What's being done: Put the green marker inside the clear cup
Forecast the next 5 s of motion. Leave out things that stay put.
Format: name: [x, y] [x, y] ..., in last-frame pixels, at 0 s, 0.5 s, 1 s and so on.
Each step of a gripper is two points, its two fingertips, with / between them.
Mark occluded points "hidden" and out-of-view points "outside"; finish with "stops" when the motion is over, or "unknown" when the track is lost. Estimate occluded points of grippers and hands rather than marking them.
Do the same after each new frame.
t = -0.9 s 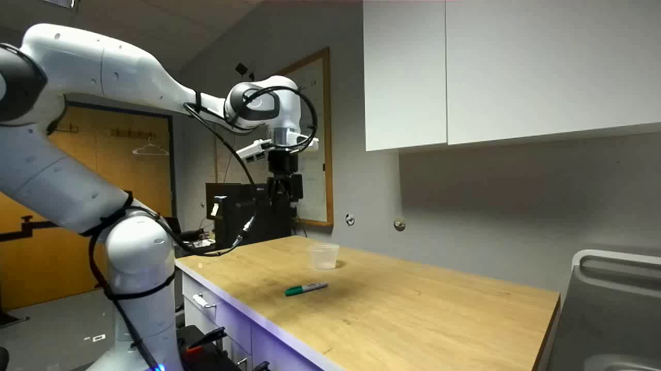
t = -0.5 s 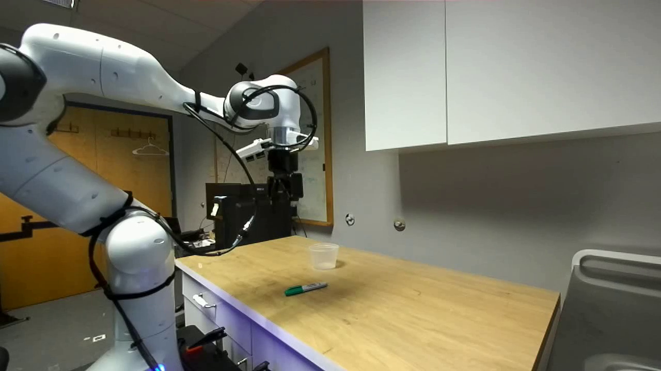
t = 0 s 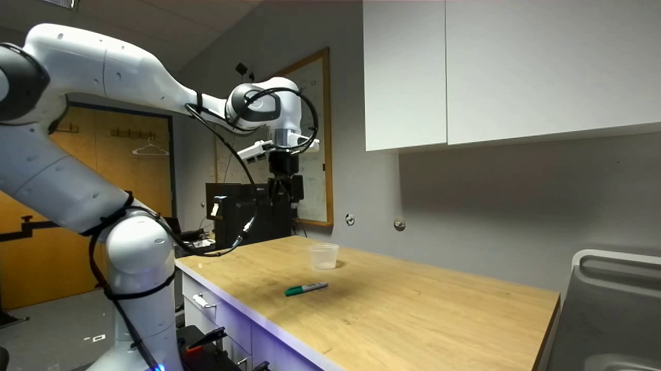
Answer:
green marker: [306, 289] [306, 289] [306, 289] [306, 289] [306, 289] [306, 289] [306, 289] [312, 271] [321, 235] [320, 218] [322, 218]
gripper: [293, 218]/[277, 216] [304, 231]/[287, 228] [309, 249]/[296, 243] [314, 266]/[303, 260] [312, 284]/[299, 276] [310, 292]/[300, 286] [307, 290]/[304, 288] [314, 273]/[310, 272] [322, 234]/[320, 234] [321, 218]/[319, 218] [324, 215]/[322, 214]

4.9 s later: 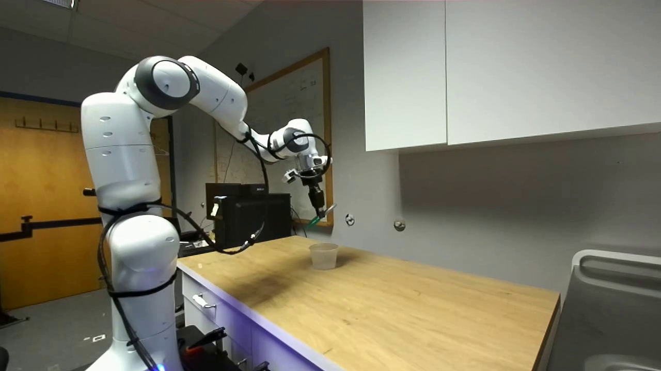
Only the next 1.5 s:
green marker: [320, 217] [333, 221] [336, 238] [327, 254]
gripper: [323, 215]/[321, 215] [333, 220]/[331, 220] [336, 237]/[334, 236] [336, 244]/[332, 243]

